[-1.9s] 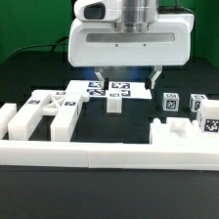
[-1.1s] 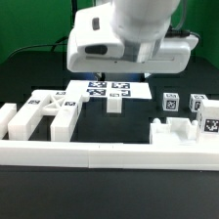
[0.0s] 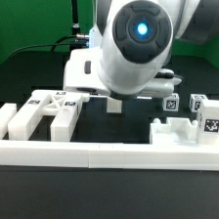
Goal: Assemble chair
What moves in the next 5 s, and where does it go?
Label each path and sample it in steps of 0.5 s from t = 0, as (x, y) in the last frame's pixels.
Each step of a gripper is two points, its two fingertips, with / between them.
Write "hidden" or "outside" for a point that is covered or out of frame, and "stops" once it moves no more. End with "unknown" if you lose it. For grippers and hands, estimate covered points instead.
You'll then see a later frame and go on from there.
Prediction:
white chair leg with tags: (114, 101) (114, 101) (113, 101) (123, 75) (124, 73) (141, 66) (142, 72) (150, 80) (158, 87) (163, 96) (167, 105)
gripper: (98, 92)/(129, 94) (103, 98)/(123, 101) (106, 98)/(119, 100) (114, 77)/(129, 78) (111, 77)/(126, 77) (129, 59)/(146, 58) (141, 66)/(158, 66) (143, 64)/(160, 65) (149, 76)/(168, 77) (153, 88)/(172, 89) (157, 99)/(175, 100)

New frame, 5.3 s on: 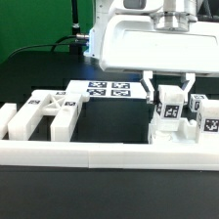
white chair leg with tags: (169, 111) (167, 112) (165, 114) (165, 115) (165, 115) (166, 115) (166, 115) (166, 115) (166, 115) (163, 115) (163, 116)
gripper: (158, 103)/(176, 103) (156, 104)/(175, 105) (154, 105)/(172, 107) (156, 107)/(174, 108) (145, 107)/(184, 110) (143, 107)/(184, 110) (140, 83)/(184, 83) (153, 95)/(197, 92) (140, 107)/(183, 105) (152, 106)/(172, 106) (157, 106)/(174, 109)

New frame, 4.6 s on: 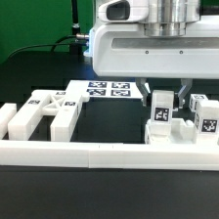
white chair leg with tags: (162, 115) (163, 116) (166, 116) (166, 116) (166, 116) (164, 117) (165, 117) (167, 118) stops
white chair seat with attached leg: (183, 132) (186, 132) (188, 133) stops
gripper: (153, 106)/(172, 106) (158, 106)/(174, 109) (163, 106)/(172, 110) (153, 101)/(194, 105) (143, 104)/(188, 103) (149, 105)/(177, 104) (157, 105)/(176, 107) (165, 104)/(175, 108) (150, 102)/(189, 108) (145, 106)/(189, 105) (150, 106)/(179, 105)

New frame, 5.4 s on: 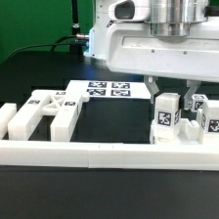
white chair leg with tags: (167, 119) (169, 119) (169, 119) (164, 118) (163, 115) (165, 114) (168, 114) (168, 114) (168, 114) (167, 114) (166, 115)
white chair seat with attached leg: (189, 133) (189, 133) (189, 133) (183, 131) (181, 130) (183, 129) (186, 128) stops
gripper: (161, 105)/(180, 107) (169, 105)/(180, 109) (158, 98)/(196, 105) (154, 102)/(198, 103) (146, 103)/(185, 102) (164, 102)/(168, 103) (166, 102)/(166, 102) (158, 83)/(185, 81) (149, 90)/(191, 88) (149, 101)/(180, 100) (156, 100)/(175, 101)

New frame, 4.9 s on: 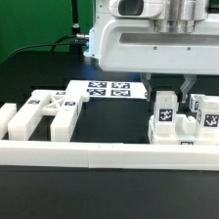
white chair leg with tags: (166, 115) (165, 117) (166, 119) (167, 120) (167, 120) (167, 120) (169, 121) stops
white chair seat with attached leg: (186, 128) (187, 130) (188, 132) (188, 132) (188, 132) (189, 132) stops
gripper: (156, 100)/(175, 101) (162, 101)/(177, 105) (166, 102)/(178, 107) (152, 101)/(191, 106) (145, 107)/(190, 109) (159, 107)/(176, 109) (163, 106)/(169, 111) (158, 101)/(180, 111) (148, 102)/(189, 108) (147, 114)/(189, 115) (159, 112)/(176, 116)

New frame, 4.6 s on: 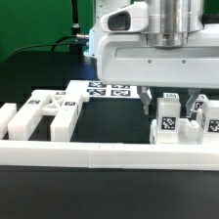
white chair leg with tags: (169, 122) (169, 122) (169, 123) (169, 123) (169, 123) (167, 123) (167, 123) (165, 122) stops
gripper: (153, 114)/(183, 115) (161, 111)/(175, 116) (169, 112)/(171, 118) (159, 109)/(185, 120) (153, 111)/(191, 119) (154, 114)/(180, 117) (161, 113)/(174, 118) (167, 112)/(168, 119) (166, 110)/(164, 120) (168, 83)/(172, 92) (168, 84)/(172, 93)

